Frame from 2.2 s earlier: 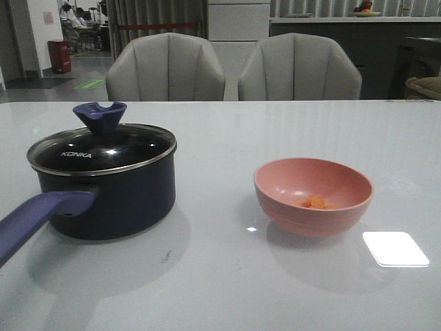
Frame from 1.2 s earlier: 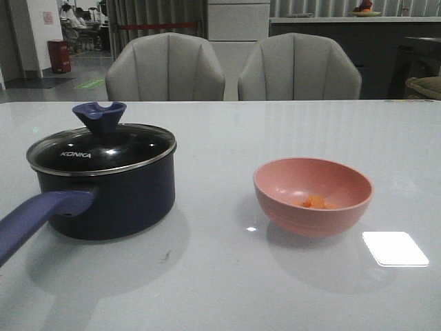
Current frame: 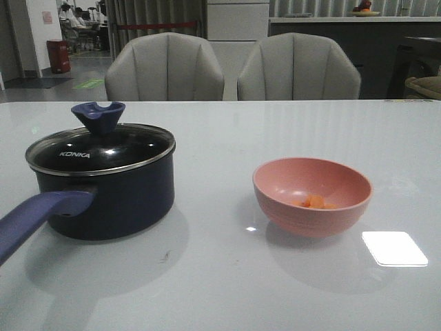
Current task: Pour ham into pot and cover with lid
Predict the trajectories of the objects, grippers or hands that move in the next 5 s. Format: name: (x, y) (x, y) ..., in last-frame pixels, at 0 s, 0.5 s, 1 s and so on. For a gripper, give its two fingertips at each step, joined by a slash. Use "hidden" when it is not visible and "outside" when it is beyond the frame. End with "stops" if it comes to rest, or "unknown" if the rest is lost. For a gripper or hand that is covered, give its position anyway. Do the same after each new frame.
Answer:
glass lid with blue knob: (101, 143) (101, 143) (101, 143) (101, 143) (101, 143) (101, 143) (101, 143) (101, 143) (92, 129) (83, 115) (4, 123)
robot's left gripper: outside outside outside (41, 62)/(94, 56) (98, 108)/(146, 104) (103, 126)/(151, 122) (106, 144)/(154, 141) (113, 144)/(149, 142) (116, 131)/(152, 129) (92, 111)/(129, 111) outside

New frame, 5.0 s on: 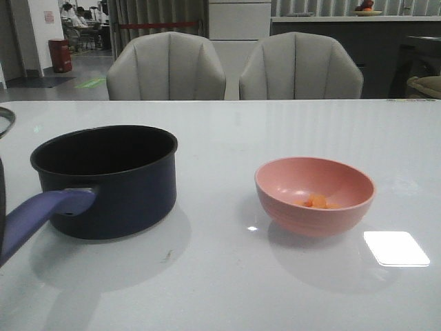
glass lid with blue knob: (4, 122) (3, 179) (5, 197) stops
robot's right gripper: outside outside outside outside outside outside outside outside outside outside (380, 128)/(428, 137)

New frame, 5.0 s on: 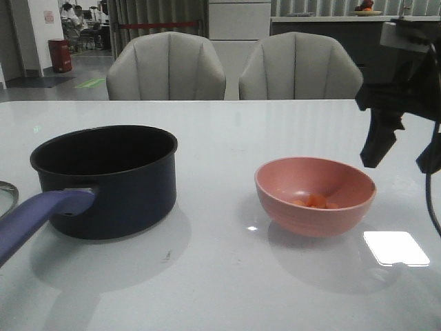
pink bowl: (314, 197) (314, 197) (297, 161) (233, 115) (138, 62) (91, 52) (84, 61) (99, 51) (155, 64) (250, 117) (326, 166)
orange ham slices: (316, 203) (316, 203) (300, 167) (238, 128) (146, 88) (106, 100) (103, 129) hidden hidden hidden hidden
robot's right gripper: (381, 128)/(428, 137) (345, 165)/(384, 174) (350, 158)/(364, 161) (237, 58)/(249, 60) outside outside outside (165, 1)/outside (207, 22)/(221, 24) (328, 73)/(341, 73) (356, 142)/(370, 143)

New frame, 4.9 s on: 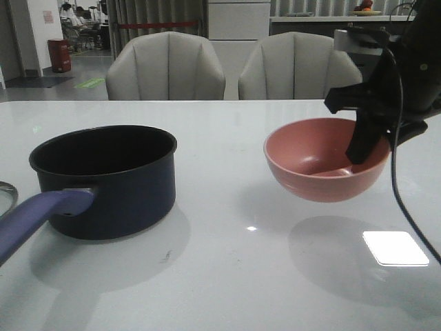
pink bowl: (327, 159) (325, 191) stops
robot's right gripper: (357, 130)/(371, 131) (344, 142)/(370, 144) (376, 7)/(408, 8) outside stops

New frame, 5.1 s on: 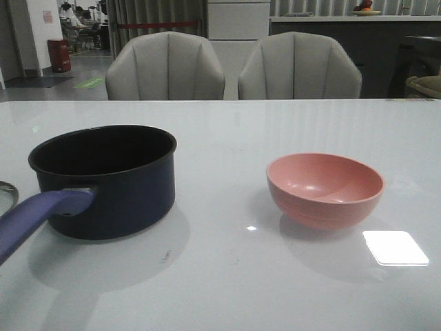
glass lid with blue knob: (6, 199) (8, 197) (8, 196) (10, 143) (53, 102) (98, 109) (98, 114) (95, 126) (98, 142) stops
robot's left gripper: outside outside outside outside (54, 102)/(89, 103) (105, 106)/(138, 109) (102, 111)/(136, 114) (104, 123)/(137, 127) (108, 136)/(141, 140) (107, 136)/(145, 141) (99, 70)/(139, 71)

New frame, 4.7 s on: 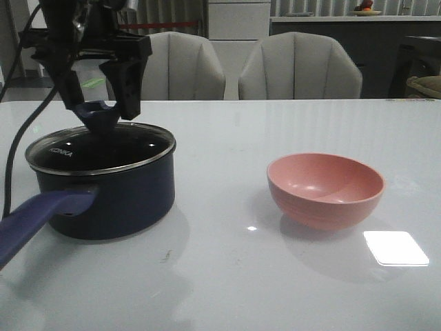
robot's left gripper: (110, 127)/(148, 131) (72, 17)/(115, 17) outside outside stops

